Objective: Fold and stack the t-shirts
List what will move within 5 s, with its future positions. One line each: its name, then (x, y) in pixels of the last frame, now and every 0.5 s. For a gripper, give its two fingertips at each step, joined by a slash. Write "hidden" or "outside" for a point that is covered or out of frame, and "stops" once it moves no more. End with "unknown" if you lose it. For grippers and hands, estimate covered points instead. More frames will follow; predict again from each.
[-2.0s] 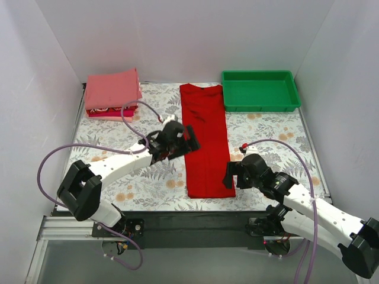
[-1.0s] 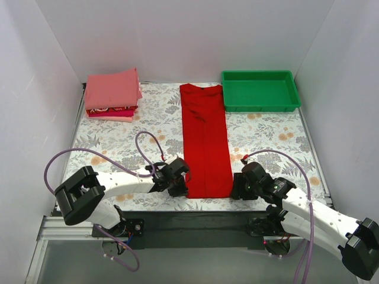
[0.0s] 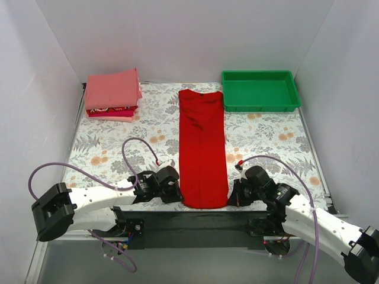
red t-shirt: (203, 150) (202, 136) (202, 128) (202, 127) (202, 127) (202, 127) (202, 127) (202, 127) (200, 134) (195, 151) (194, 150)
robot's left gripper: (183, 199)/(184, 199) (188, 163)/(189, 162) (186, 136)/(187, 136) (182, 131)/(182, 131) (175, 133)/(190, 127) (170, 148)/(187, 140) (177, 166)/(185, 161) (180, 161)/(183, 160) (179, 165)/(180, 164) (174, 193)/(175, 192) (174, 169)/(175, 169)
robot's right gripper: (227, 202)/(227, 202) (221, 163)/(221, 163) (223, 133)/(223, 133) (220, 127)/(220, 127) (215, 124)/(228, 126) (215, 142)/(230, 143) (219, 156)/(229, 158) (223, 159)/(227, 160) (224, 163)/(224, 163) (223, 192)/(223, 192) (225, 162)/(225, 162)

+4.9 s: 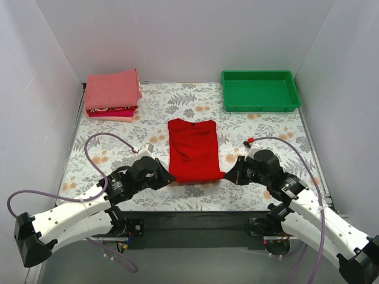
red t-shirt: (194, 151) (196, 146) (197, 142) (195, 138) (194, 137) (194, 137) (192, 142) (191, 152) (192, 157) stops
robot's left gripper: (174, 178)/(175, 177) (173, 152)/(174, 151) (171, 137)/(172, 136) (168, 125)/(168, 125) (166, 124)/(168, 123) (165, 128)/(178, 119) (180, 150)/(193, 142) (163, 173)/(177, 164) (156, 166)/(173, 156) (162, 162)/(178, 155) (172, 155)/(178, 153)
robot's right gripper: (224, 176)/(224, 176) (224, 145)/(224, 145) (222, 127)/(222, 127) (216, 114)/(216, 114) (211, 114)/(211, 114) (204, 116)/(218, 118) (200, 150)/(212, 151) (196, 178)/(209, 175) (207, 166)/(223, 164) (218, 170)/(236, 170) (221, 171)/(239, 171)

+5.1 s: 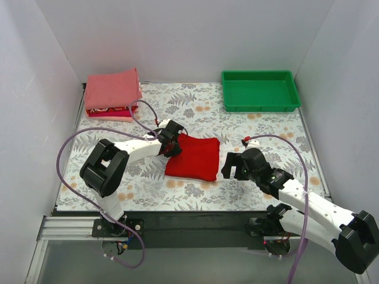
red t-shirt: (194, 157) (185, 150) (173, 128) (151, 102) (137, 74) (134, 72) (132, 72) (129, 67) (123, 70) (118, 86) (111, 91)
robot's left gripper: (174, 154)/(177, 153) (167, 144)/(169, 143) (153, 114)/(154, 115) (141, 88)/(142, 88) (129, 63)/(131, 63) (127, 61)/(129, 62) (125, 60)/(127, 61) (121, 55)/(123, 55) (116, 58)/(118, 58) (107, 72)/(109, 72) (93, 75)/(110, 75)
robot's right gripper: (222, 170)/(241, 170) (229, 168)/(248, 170) (236, 170)/(255, 172) (237, 163)/(255, 165) (236, 161)/(254, 163) (237, 163)/(255, 165) stops

